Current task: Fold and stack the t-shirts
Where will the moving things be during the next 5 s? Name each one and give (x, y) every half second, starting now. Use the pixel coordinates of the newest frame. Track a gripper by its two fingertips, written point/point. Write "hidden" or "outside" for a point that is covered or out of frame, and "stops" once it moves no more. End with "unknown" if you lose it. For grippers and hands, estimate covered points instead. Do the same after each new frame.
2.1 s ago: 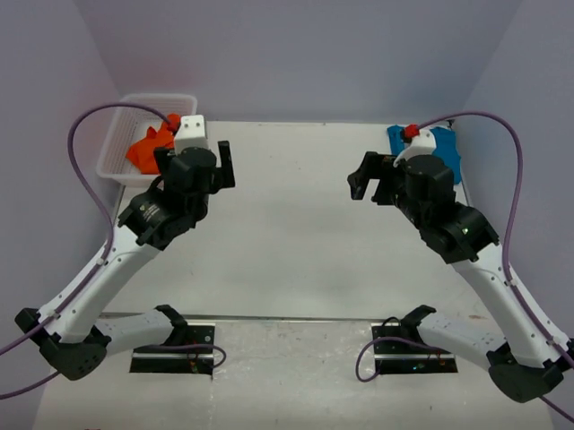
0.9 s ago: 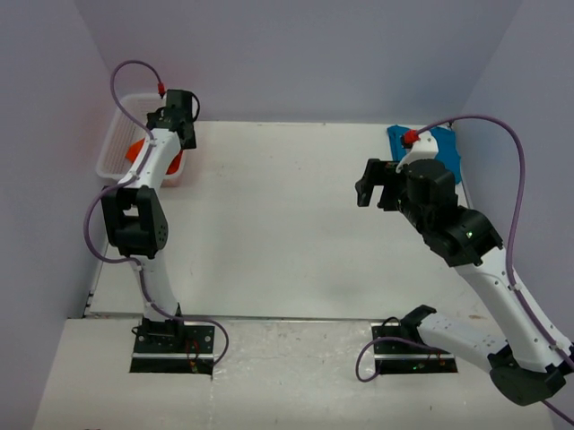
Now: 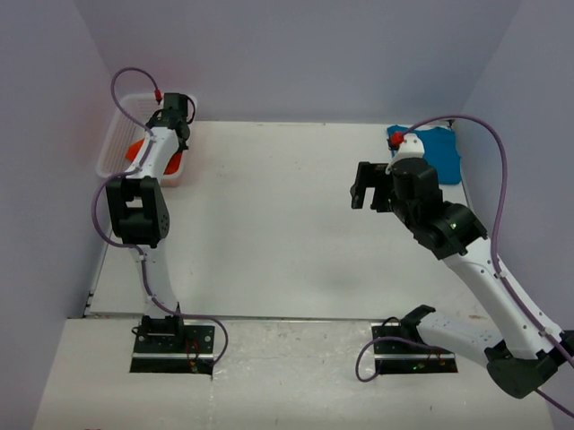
orange t-shirt: (157, 148) (172, 129) (217, 143) (270, 214) (271, 227) (272, 227) (274, 221) (278, 207) (292, 181) (269, 199) (197, 230)
robot's left gripper: (168, 153)/(168, 153) (166, 103)/(166, 103) (187, 63)/(187, 63) (246, 157)/(246, 157) (240, 193)/(240, 193) (238, 191)/(238, 191) (239, 192)/(239, 192) (224, 175)/(224, 175) (219, 166)/(219, 166) (204, 172)/(204, 172) (215, 172)/(215, 172)
robot's right gripper: (352, 188)/(388, 187) (341, 191)/(375, 190) (327, 192)/(359, 190) (312, 210)/(341, 207) (312, 249)/(339, 246) (298, 235)/(319, 234) (303, 238)/(306, 238) (338, 182)/(338, 182) (397, 148)/(397, 148) (502, 127)/(502, 127) (447, 141)/(450, 141)

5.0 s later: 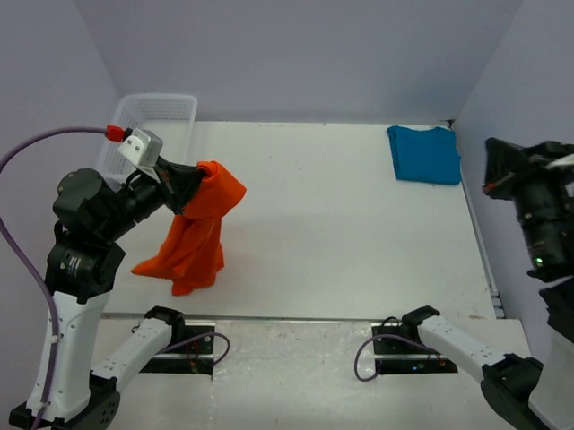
orange t-shirt: (195, 230) (232, 232) (304, 229) (294, 273) (278, 262) (267, 252) (266, 252) (266, 252) (266, 252) (270, 248) (284, 237)
robot's left gripper: (211, 170)/(211, 170) (250, 180)/(250, 180) (260, 159)/(260, 159) (252, 213)/(252, 213) (216, 186)/(216, 186) (220, 188)/(220, 188) (221, 186)/(221, 186) (222, 186)/(222, 186) (222, 186)/(222, 186) (223, 187)/(223, 187) (212, 160)/(212, 160)
robot's right gripper: (489, 134)/(489, 134) (334, 203)/(359, 199) (328, 200)/(352, 196) (327, 222)/(354, 217) (332, 258)/(352, 254) (318, 271)/(341, 265) (325, 274)/(345, 272) (318, 279)/(335, 278) (316, 284)/(329, 284) (323, 280)/(323, 280) (372, 181)/(372, 181)

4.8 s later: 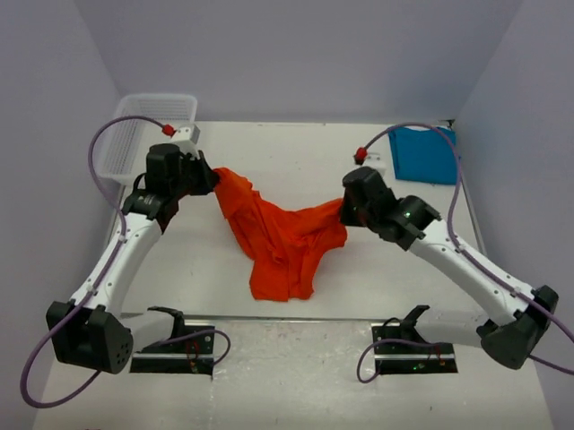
orange t-shirt: (281, 236) (287, 239) (292, 242) (300, 241) (312, 236) (323, 230) stops
robot's left gripper: (219, 177)/(219, 177) (200, 160)/(200, 160) (200, 159)/(200, 159) (222, 207)/(222, 207) (219, 193)/(220, 193) (213, 200)/(243, 199) (264, 243)/(284, 251) (266, 237)/(286, 244) (267, 235)/(285, 241) (269, 231)/(271, 232) (267, 228)/(267, 228)
robot's right gripper: (342, 211)/(342, 211) (401, 165)/(402, 165) (431, 165)/(431, 165) (361, 183)/(361, 183) (364, 168)/(364, 168) (364, 151)/(375, 151) (356, 162)/(378, 162) (336, 221)/(349, 220) (324, 235)/(334, 233) (322, 259)/(327, 257) (306, 278)/(317, 275)

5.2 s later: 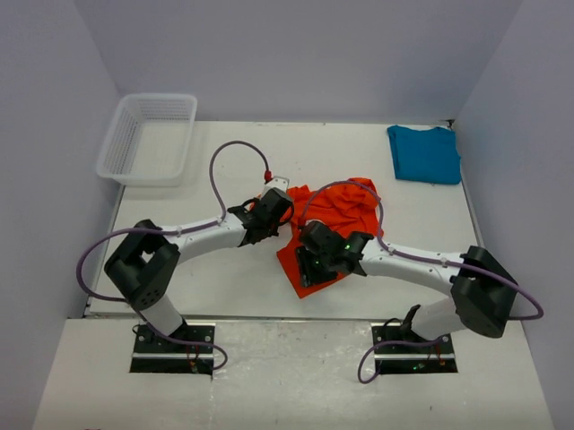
robot's left gripper: (267, 224)/(267, 224) (265, 222)/(265, 222) (264, 218)/(264, 218) (263, 210)/(263, 210) (263, 214)/(263, 214) (263, 218)/(263, 218) (260, 228)/(260, 228) (258, 233)/(258, 233) (261, 233)/(261, 233) (261, 230)/(261, 230) (260, 228)/(260, 228)
robot's right gripper: (301, 284)/(312, 281) (295, 294)/(311, 289) (287, 292)/(298, 289) (282, 290)/(294, 288) (310, 286)/(324, 285) (321, 276)/(337, 275) (333, 279)/(348, 281) (322, 302)/(338, 301) (310, 288)/(326, 288) (298, 279)/(307, 279) (300, 281)/(300, 281)

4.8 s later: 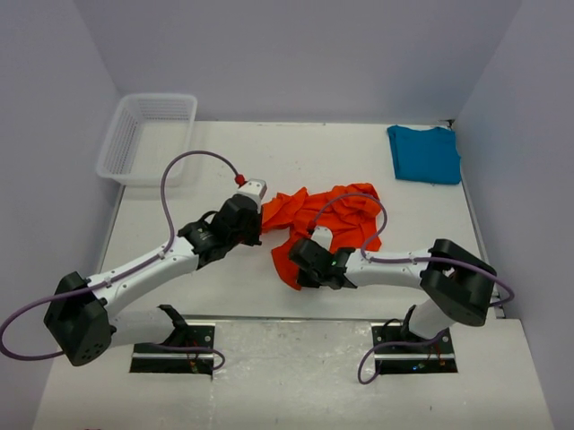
orange t-shirt: (323, 229) (324, 229) (309, 221) (309, 206) (294, 218) (292, 220) (307, 219) (323, 217) (330, 214) (317, 207) (323, 216)
robot's left gripper: (260, 229)/(260, 229) (259, 229)/(259, 229) (247, 189)/(247, 189) (203, 168)/(203, 168) (196, 177)/(196, 177) (193, 178)/(193, 178) (166, 177)/(166, 177) (152, 170)/(152, 170) (142, 162)/(142, 162) (146, 159)/(146, 159) (144, 165)/(144, 165)
robot's right gripper: (299, 281)/(301, 281) (321, 280)/(321, 280) (345, 204)/(345, 204) (411, 157)/(411, 157) (391, 162)/(391, 162) (393, 168)/(393, 168) (432, 163)/(432, 163) (490, 133)/(490, 133) (498, 113)/(498, 113) (488, 106)/(488, 106) (490, 104)/(490, 104)

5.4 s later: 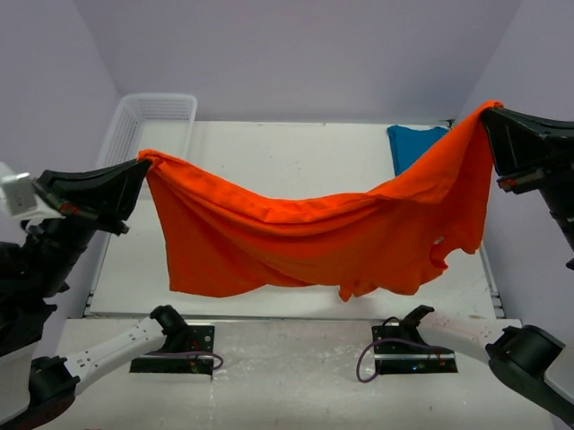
orange t-shirt: (327, 225) (306, 212) (295, 187) stops
robot's left gripper: (151, 156)/(151, 156) (199, 177)/(199, 177) (179, 154)/(179, 154) (176, 153)/(206, 151) (200, 205)/(230, 202) (204, 211)/(233, 207) (204, 210)/(234, 207) (204, 205)/(234, 202) (202, 194)/(233, 192) stops
robot's right gripper: (480, 99)/(480, 99) (353, 81)/(353, 81) (351, 83)/(353, 83) (342, 108)/(373, 104) (353, 180)/(379, 182) (370, 204)/(391, 215) (370, 215)/(383, 223) (373, 207)/(387, 216) (372, 211)/(384, 218) (367, 213)/(378, 219) (366, 216)/(372, 219)

